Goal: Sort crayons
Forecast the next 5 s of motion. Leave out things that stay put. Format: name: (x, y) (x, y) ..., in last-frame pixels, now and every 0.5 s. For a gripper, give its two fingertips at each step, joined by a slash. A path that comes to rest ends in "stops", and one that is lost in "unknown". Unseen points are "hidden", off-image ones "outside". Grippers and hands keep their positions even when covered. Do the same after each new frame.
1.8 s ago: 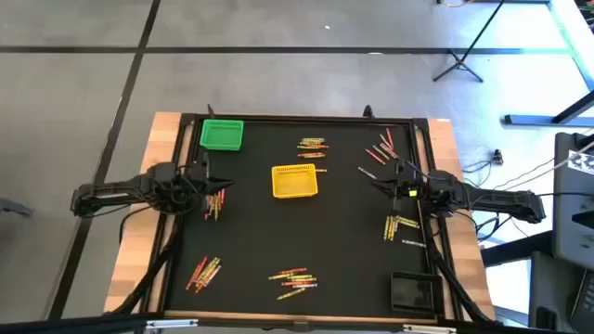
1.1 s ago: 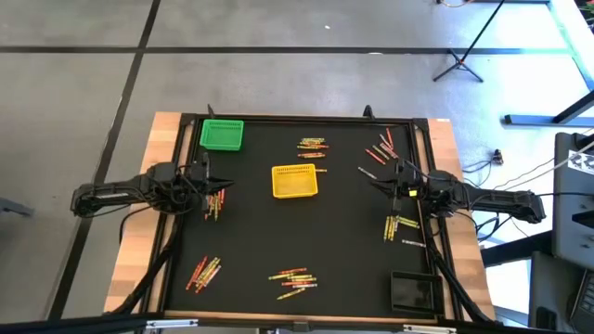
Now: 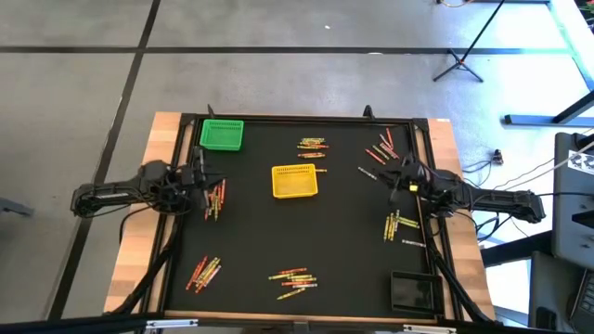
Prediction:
gray crayon: (367, 173) (367, 173) (367, 173) (367, 173) (367, 173) (367, 171) (344, 165) (314, 159) (307, 168) (301, 178) (296, 186)
left gripper: (225, 173)/(226, 178) (230, 165)/(231, 168) (234, 156)/(235, 159) (234, 149)/(236, 152) (229, 148)/(231, 152) (235, 153)/(236, 157) (240, 154)/(242, 159) (244, 153)/(248, 160) (253, 158)/(256, 165) (263, 162)/(264, 171) (270, 166)/(271, 175)
right gripper: (372, 171)/(373, 168) (374, 161)/(377, 157) (371, 160)/(375, 153) (362, 170)/(368, 161) (363, 175)/(369, 166) (365, 173)/(368, 168) (342, 166)/(343, 163) (312, 160)/(312, 157) (306, 166)/(307, 161) (300, 173)/(301, 166) (305, 173)/(307, 165)

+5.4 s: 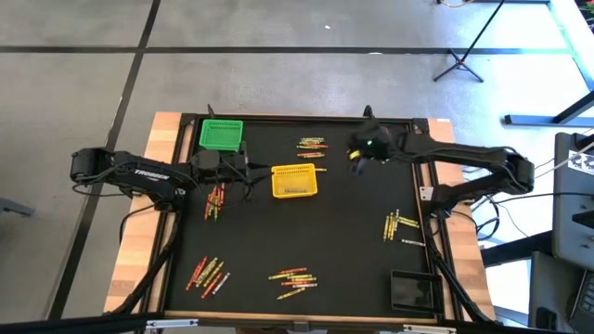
gray crayon: hidden hidden (385, 142) (385, 142) (385, 142) (385, 142) (381, 139) (374, 134) hidden hidden hidden
red crayon: hidden hidden (389, 137) (389, 137) (389, 137) (388, 137) (386, 138) (384, 138) hidden (376, 138) (376, 138)
right gripper: (346, 153)/(349, 145) (364, 141)/(370, 136) (375, 136)/(384, 132) (379, 141)/(387, 136) (381, 143)/(388, 139) (382, 143)/(387, 140) (378, 139)/(382, 137) (353, 136)/(356, 134) (313, 144)/(314, 142) (296, 162)/(297, 158) (302, 163)/(303, 157)

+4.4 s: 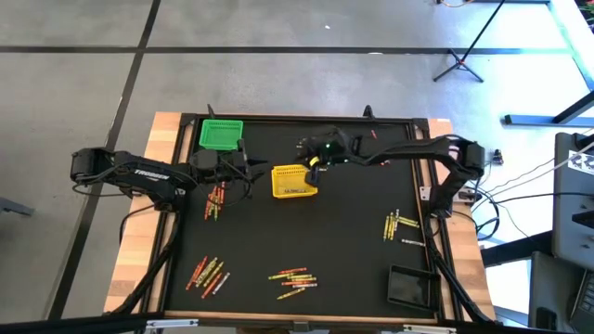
red crayon: (375, 156) hidden hidden (375, 156) (375, 156) (375, 156) (374, 156) (366, 156) (342, 153) (320, 155) (313, 162)
left gripper: (268, 161)/(265, 173) (269, 161)/(265, 173) (269, 161)/(265, 173) (269, 161)/(265, 172) (266, 159)/(265, 170) (266, 159)/(265, 170) (266, 159)/(265, 170) (266, 158)/(265, 169) (269, 156)/(268, 168) (280, 154)/(279, 167) (291, 159)/(292, 171)
right gripper: (294, 161)/(295, 159) (301, 163)/(302, 157) (307, 164)/(309, 156) (346, 159)/(350, 151) (368, 158)/(374, 151) (369, 160)/(376, 154) (372, 158)/(375, 155) (365, 157)/(368, 154) (342, 155)/(343, 152) (318, 157)/(319, 154) (312, 163)/(312, 160)

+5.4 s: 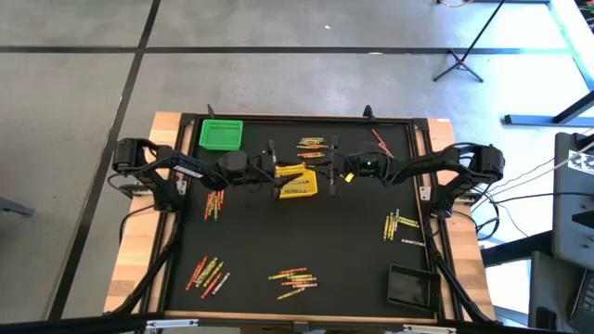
red crayon: (307, 167) (302, 174) (301, 174) (297, 173) (265, 143) hidden hidden hidden hidden hidden hidden
left gripper: (301, 163)/(303, 173) (300, 168)/(301, 179) (298, 173)/(301, 179) (299, 171)/(300, 174) (263, 142)/(265, 145) (228, 130)/(231, 132) (219, 131)/(226, 134) (229, 127)/(236, 132) (256, 135)/(258, 144) (276, 145)/(275, 156) (278, 148)/(278, 158)
right gripper: (307, 168)/(307, 165) (302, 175)/(302, 173) (302, 176)/(302, 173) (300, 180)/(299, 169) (317, 169)/(320, 154) (320, 167)/(324, 151) (320, 167)/(324, 151) (320, 167)/(324, 151) (319, 166)/(323, 151) (328, 159)/(332, 146) (355, 143)/(362, 134)

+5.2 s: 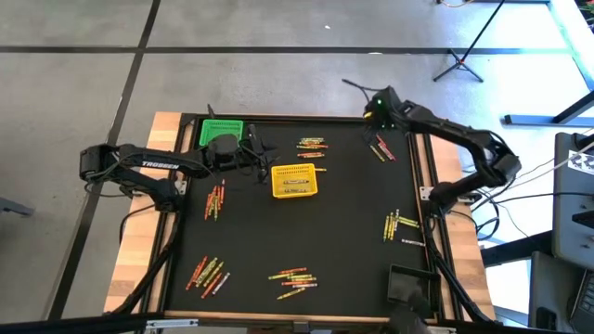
red crayon: (379, 138) (379, 138) (379, 138) (379, 138) (379, 138) (371, 136) (343, 137) (311, 150) (298, 164) (297, 168) (296, 169)
left gripper: (278, 148)/(278, 158) (278, 147)/(280, 157) (278, 147)/(280, 157) (278, 147)/(280, 157) (278, 147)/(280, 157) (279, 147)/(280, 157) (280, 147)/(281, 158) (286, 152)/(286, 164) (296, 162)/(297, 174) (298, 162)/(298, 175) (297, 167)/(297, 172)
right gripper: (366, 136)/(375, 130) (370, 138)/(381, 133) (372, 141)/(381, 135) (373, 141)/(381, 135) (374, 140)/(381, 135) (369, 136)/(372, 133) (341, 137)/(343, 134) (307, 151)/(308, 148) (295, 167)/(295, 164) (294, 170)/(294, 167) (296, 176)/(296, 165)

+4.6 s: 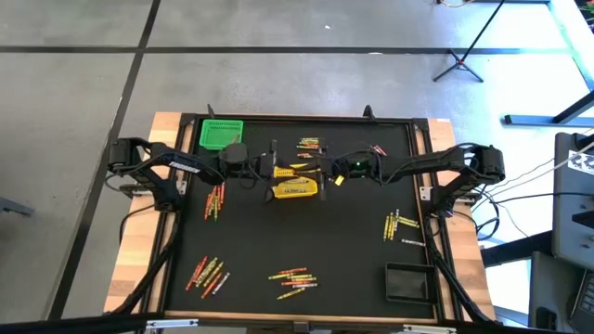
red crayon: (297, 168) (296, 169) (272, 148) hidden hidden hidden hidden hidden hidden hidden hidden
left gripper: (298, 162)/(298, 175) (297, 168)/(297, 172) (270, 147)/(271, 150) (235, 133)/(237, 135) (222, 132)/(228, 136) (232, 129)/(238, 136) (261, 131)/(262, 142) (278, 139)/(275, 152) (284, 148)/(279, 161) stops
right gripper: (294, 170)/(294, 167) (296, 177)/(296, 164) (314, 181)/(312, 170) (312, 173)/(312, 162) (311, 171)/(311, 160) (311, 171)/(311, 160) (327, 162)/(329, 151) (350, 154)/(355, 146) (369, 152)/(378, 146) (371, 155)/(379, 149) (370, 160)/(380, 153)

